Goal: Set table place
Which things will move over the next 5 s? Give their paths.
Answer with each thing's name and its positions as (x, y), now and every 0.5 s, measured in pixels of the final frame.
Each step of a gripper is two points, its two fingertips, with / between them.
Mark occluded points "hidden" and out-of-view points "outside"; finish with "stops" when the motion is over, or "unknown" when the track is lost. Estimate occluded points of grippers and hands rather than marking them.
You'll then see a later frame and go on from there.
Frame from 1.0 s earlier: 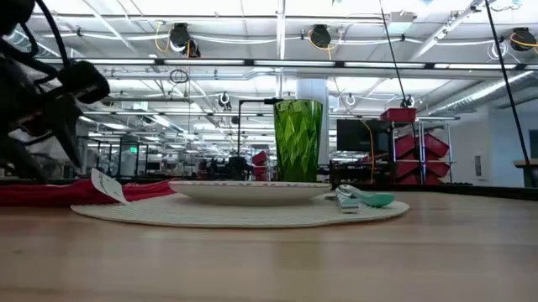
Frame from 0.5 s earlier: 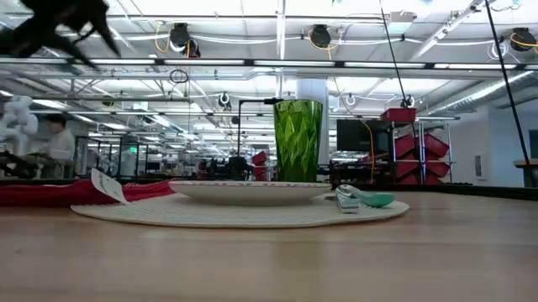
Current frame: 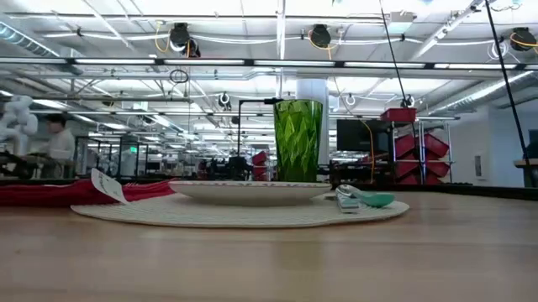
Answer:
left gripper: outside outside outside (124, 11)/(127, 26) (127, 28)/(130, 42) (129, 43)/(131, 57) (131, 62)/(132, 75) (136, 68)/(137, 82) (140, 68)/(142, 81) stops
right gripper: outside outside outside (398, 0)/(388, 8) (413, 22)/(402, 37) (427, 34)/(415, 52) (437, 34)/(424, 49) (436, 41)/(423, 56) (431, 55)/(419, 70) stops

